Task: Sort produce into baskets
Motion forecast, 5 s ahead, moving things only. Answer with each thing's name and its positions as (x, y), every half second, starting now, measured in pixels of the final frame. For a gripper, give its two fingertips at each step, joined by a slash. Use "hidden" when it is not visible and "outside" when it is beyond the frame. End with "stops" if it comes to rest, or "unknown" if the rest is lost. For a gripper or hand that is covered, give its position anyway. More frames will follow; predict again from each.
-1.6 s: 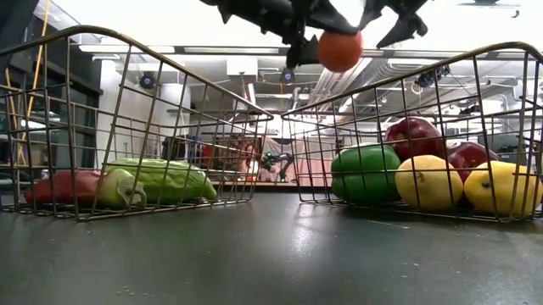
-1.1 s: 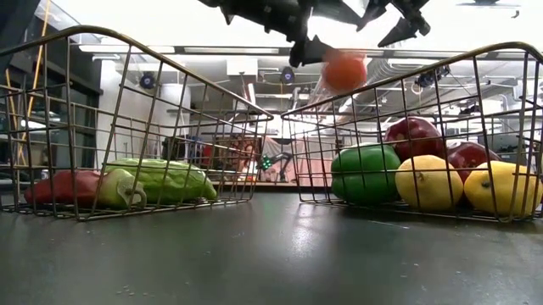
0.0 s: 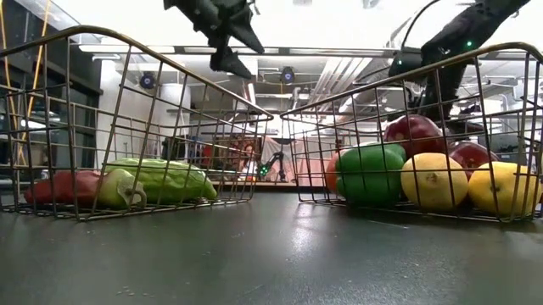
white garlic bulb: hidden hidden hidden hidden (339, 116) (288, 144) (236, 173) (224, 185) (230, 186) stops
left gripper: (263, 53)/(253, 77) (244, 62)/(234, 89) (222, 59)/(213, 89) (205, 34)/(200, 68) (209, 38)/(199, 70) (215, 22)/(207, 55) (220, 6)/(216, 40) (222, 0)/(219, 38) stops
right gripper: (417, 142)/(450, 148) (408, 154)/(439, 158) (404, 163)/(431, 166) (396, 155)/(411, 157) (332, 102)/(346, 110) (282, 70)/(293, 91) (231, 38)/(239, 73) (314, 17)/(320, 46) outside outside outside

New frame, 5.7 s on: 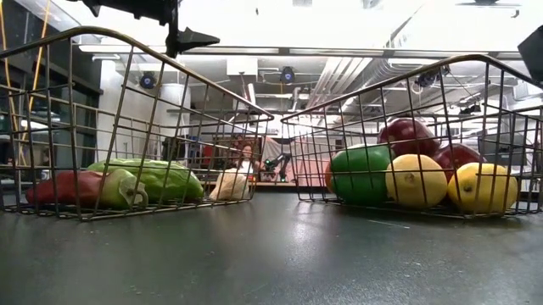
white garlic bulb: hidden hidden hidden hidden hidden hidden hidden (221, 29) (184, 109) hidden hidden
left gripper: (224, 0)/(221, 40) (226, 3)/(218, 45) (225, 18)/(212, 58) (224, 17)/(212, 60) (223, 17)/(212, 61) (223, 16)/(212, 60) (222, 14)/(213, 58) outside outside outside outside
right gripper: outside outside outside outside outside outside outside (204, 22)/(222, 41) (190, 34)/(213, 66) (246, 21)/(267, 49) (329, 29)/(345, 48)

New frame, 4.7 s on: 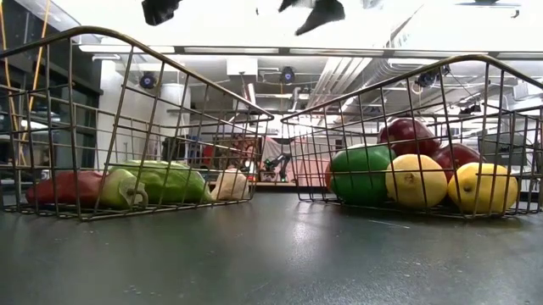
right gripper: (278, 11)/(295, 35) (354, 38)/(369, 55) (364, 53)/(377, 73) stops

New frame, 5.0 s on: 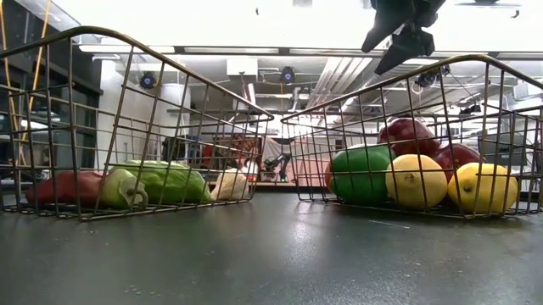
red bell pepper: hidden hidden (189, 6) (196, 15) (179, 35) (159, 113) (172, 159) (181, 168) stops
left gripper: outside outside outside (203, 0)/(192, 30) (195, 0)/(184, 38) (201, 0)/(194, 49) (222, 9)/(214, 57) (244, 53)/(224, 86) (238, 45)/(220, 74) (226, 21)/(214, 50) (215, 1)/(208, 26)
right gripper: (363, 52)/(377, 74) (348, 36)/(362, 61) (327, 13)/(344, 43) (319, 3)/(338, 35) (319, 6)/(340, 38) (321, 12)/(342, 44) (347, 70)/(383, 86) (386, 124)/(424, 132) (390, 144)/(423, 149) (385, 156)/(412, 159) (382, 159)/(404, 162)

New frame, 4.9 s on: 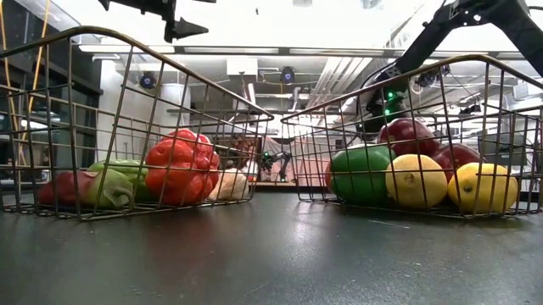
orange-brown potato: hidden hidden hidden (200, 67) (186, 87) (194, 138) (210, 166) stops
left gripper: (216, 2)/(209, 30) (210, 0)/(203, 9) outside outside outside outside outside outside outside outside outside
right gripper: (382, 165)/(404, 168) (385, 135)/(404, 137) (294, 85)/(311, 100) (198, 40)/(216, 68) (182, 32)/(206, 69) (216, 16)/(239, 47) (268, 0)/(288, 5) outside outside outside outside

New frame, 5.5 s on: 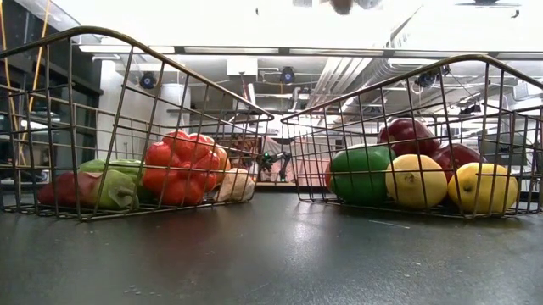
orange carrot: (341, 4) (263, 143) (222, 198) (216, 197) (216, 197) (212, 199) (184, 202) (150, 202) stops
right gripper: (331, 0)/(344, 10) (267, 0)/(291, 7) outside outside outside (203, 82)/(261, 118) (189, 170)/(241, 188) (189, 168)/(243, 188) (175, 121)/(231, 148) (173, 109)/(242, 139) (186, 141)/(279, 168)

